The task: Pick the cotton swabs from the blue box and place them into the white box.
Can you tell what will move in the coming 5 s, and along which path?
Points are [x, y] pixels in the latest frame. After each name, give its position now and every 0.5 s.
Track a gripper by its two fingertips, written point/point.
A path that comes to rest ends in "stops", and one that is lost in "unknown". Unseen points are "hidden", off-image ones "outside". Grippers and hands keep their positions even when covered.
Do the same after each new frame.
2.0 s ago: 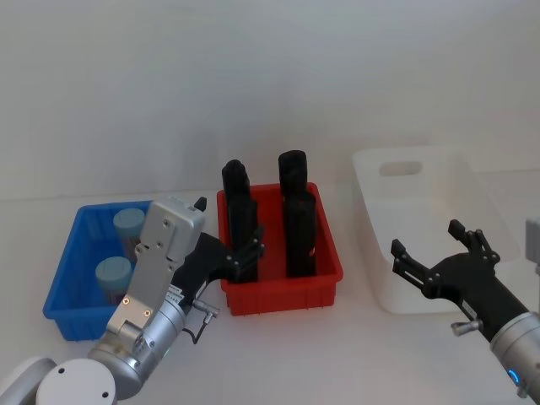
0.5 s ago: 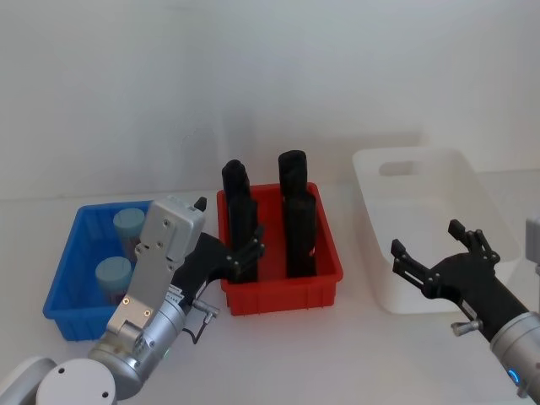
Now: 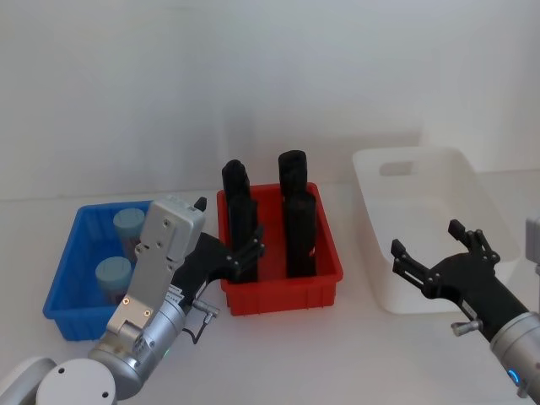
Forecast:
cotton swab jar with light blue lid: [116, 282] [116, 282] [116, 282] hidden hidden [116, 282] [116, 282] [116, 282] [116, 282] [119, 277] [126, 258]
robot's left gripper: [202, 205]/[257, 231] [202, 204]/[256, 230] [184, 207]/[239, 229] [143, 218]/[197, 234] [121, 232]/[173, 245] [107, 247]/[157, 260] [96, 261]/[145, 273] [86, 265]/[135, 277] [93, 266]/[137, 276] [102, 263]/[133, 270] [103, 238]/[135, 247]

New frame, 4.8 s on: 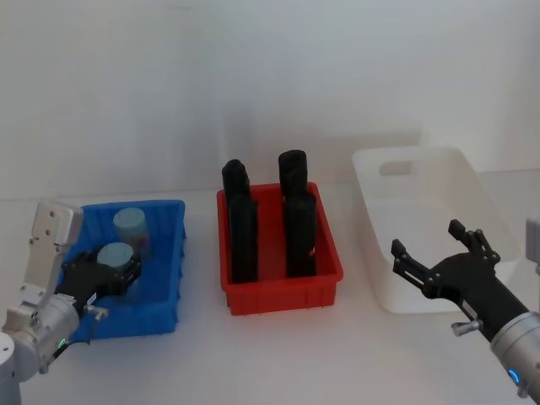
cotton swab jar with light blue lid: [120, 271] [135, 240] [181, 227] [227, 215] [266, 205] [275, 205] [285, 204] stops
robot's left gripper: [101, 252]/[133, 260] [117, 215]/[150, 227] [158, 188]/[190, 205] [215, 174]/[244, 196] [258, 169]/[286, 194] [272, 167]/[299, 194] [277, 167]/[303, 194] stops
robot's right gripper: [395, 245]/[450, 225] [395, 245]/[450, 225] [395, 245]/[450, 225] [395, 245]/[450, 225] [394, 245]/[449, 225] [370, 255]/[422, 228] [341, 274]/[386, 233] [329, 268]/[371, 220] [317, 259]/[354, 208] [299, 249]/[333, 199] [283, 240]/[315, 191]

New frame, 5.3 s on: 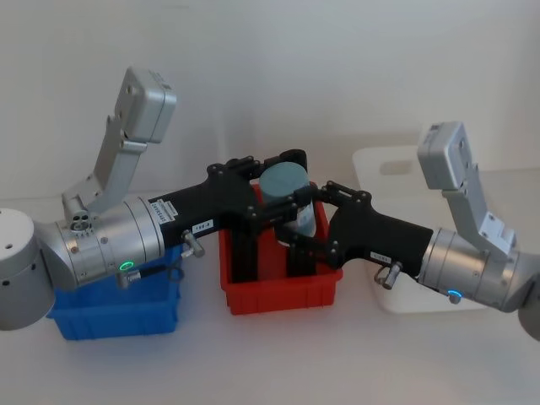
cotton swab jar with light blue lid: [288, 204] [285, 200] [285, 197] [290, 196] [333, 189] [375, 182] [410, 185] [411, 222] [414, 254] [418, 260] [423, 267]
robot's right gripper: [277, 231]/[302, 191] [271, 223]/[291, 191] [270, 219]/[290, 188] [275, 217]/[296, 186] [305, 216]/[327, 188] [354, 201]/[379, 179] [395, 190]/[423, 174] [400, 207]/[427, 194] [392, 220]/[428, 203] [393, 209]/[435, 189] [399, 191]/[444, 171]

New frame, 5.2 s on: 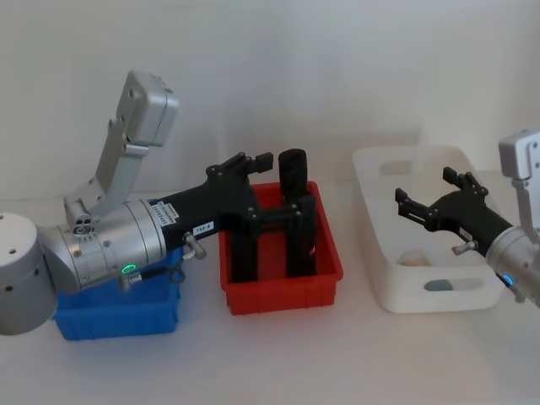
robot's left gripper: [269, 163]/[309, 203] [253, 173]/[298, 210] [234, 185]/[283, 217] [216, 197]/[269, 225] [202, 205]/[257, 231] stops
robot's right gripper: [399, 193]/[444, 173] [395, 211]/[443, 190] [394, 228]/[444, 208] [395, 242]/[449, 223] [395, 245]/[450, 225] [394, 245]/[448, 225] [370, 248]/[420, 225] [333, 245]/[378, 220] [301, 241]/[342, 214] [286, 234]/[326, 208] [276, 226]/[309, 206]

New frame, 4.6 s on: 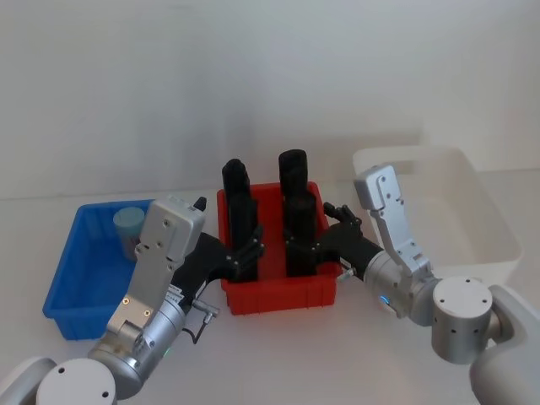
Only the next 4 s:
cotton swab jar with light blue lid: hidden [424, 271] [424, 271] hidden [424, 271] [424, 271] [424, 271] [418, 272] [412, 273]
black garbage bag roll: [300, 235] [300, 235] [301, 227] [311, 202] [350, 175] [413, 168] [442, 179] [449, 209] [456, 239]
robot's right gripper: [284, 232]/[323, 207] [275, 224]/[305, 206] [278, 211]/[296, 200] [291, 180]/[310, 170] [332, 153]/[353, 143] [394, 143]/[417, 135] [425, 153]/[448, 146] [415, 166]/[459, 152] [414, 167]/[467, 151]

